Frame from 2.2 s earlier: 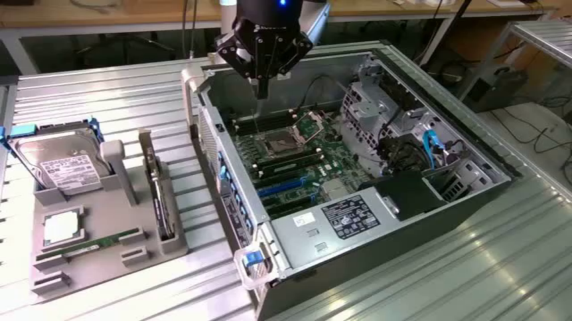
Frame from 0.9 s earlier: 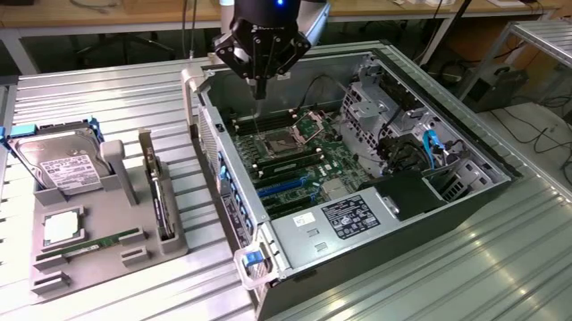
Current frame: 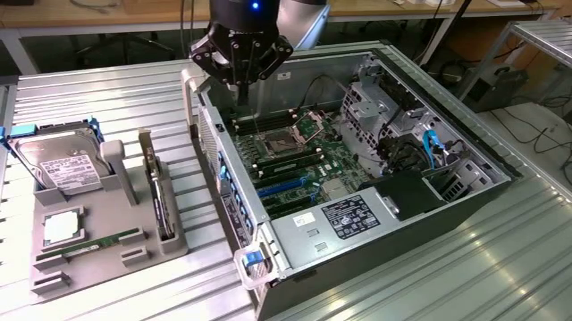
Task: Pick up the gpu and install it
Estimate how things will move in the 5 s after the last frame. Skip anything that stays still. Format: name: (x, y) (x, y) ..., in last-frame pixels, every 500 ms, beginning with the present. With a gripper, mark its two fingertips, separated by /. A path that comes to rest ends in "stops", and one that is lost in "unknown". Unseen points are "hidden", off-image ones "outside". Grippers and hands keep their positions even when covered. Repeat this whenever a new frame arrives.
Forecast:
gripper: (242, 102)/(241, 102) (228, 108)/(227, 108) (211, 115)/(211, 115) (197, 123)/(196, 123) (182, 130)/(181, 131) (165, 139)/(164, 139) (149, 148)/(148, 148) (149, 148)/(148, 148) (149, 148)/(148, 148) (149, 148)/(148, 148) (157, 146)/(140, 149)

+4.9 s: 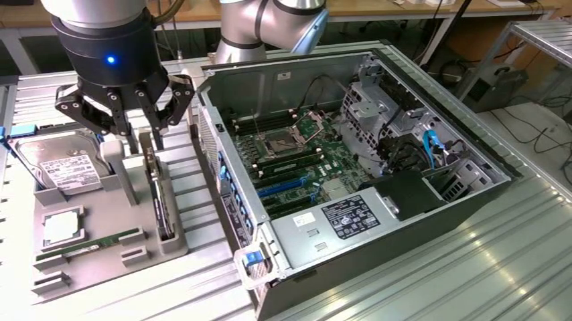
gripper: (157, 146)/(140, 149) (158, 148)/(137, 151) (159, 156)/(138, 160) (161, 165)/(140, 169) (162, 171)/(141, 175) (162, 176)/(142, 180) (163, 178)/(143, 182) (163, 181)/(144, 185) (164, 185)/(146, 189) (166, 190)/(147, 193) (166, 192)/(148, 196)

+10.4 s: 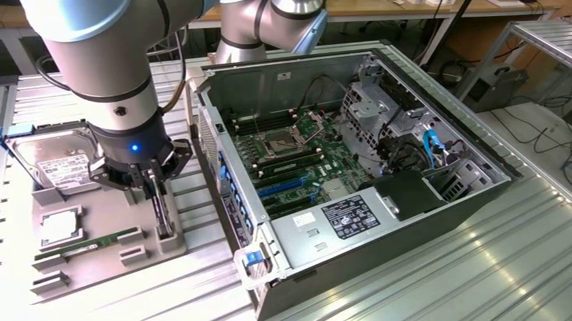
graphics card: (156, 193) (155, 190) (154, 185) (152, 181) (149, 171) (146, 155) (152, 141) (159, 128) (167, 116) (176, 103) (192, 94)
gripper: (161, 192)/(150, 195) (160, 189)/(149, 193) (159, 185)/(148, 188) (158, 180)/(146, 183) (155, 171)/(143, 174) (152, 158)/(140, 161) (151, 143)/(138, 146) (154, 129)/(140, 132) (165, 112)/(150, 115) (181, 97)/(166, 99) (199, 81)/(184, 84)

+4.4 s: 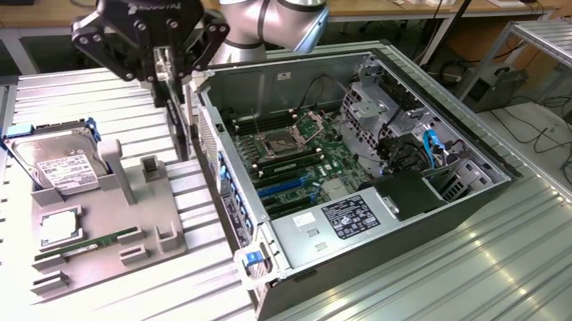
graphics card: (173, 105) (189, 96) (211, 87) (237, 80) (260, 82) (279, 83) (296, 85) (311, 87) (324, 90) (327, 92) (327, 94)
gripper: (177, 100)/(162, 102) (196, 84)/(181, 87) (218, 68)/(203, 70) (239, 64)/(225, 65) (260, 67)/(246, 69) (281, 72)/(268, 74) (299, 75)/(288, 77) (316, 78)/(305, 80) (328, 81)/(318, 83) (332, 85)/(322, 87) (332, 86)/(322, 87)

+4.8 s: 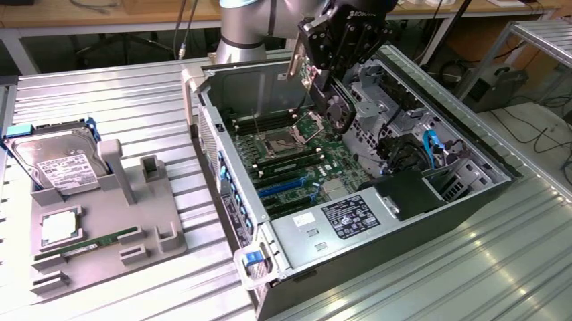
graphics card: (327, 94) (327, 94) (326, 94) (324, 94) (322, 94) (320, 94) (318, 94) (317, 95) stops
gripper: (332, 86)/(322, 87) (332, 86)/(322, 87) (332, 86)/(322, 87) (331, 86)/(322, 88) (330, 86)/(322, 90) (328, 88)/(322, 92) (327, 89)/(322, 94) (327, 90)/(322, 95) (326, 91)/(323, 97) stops

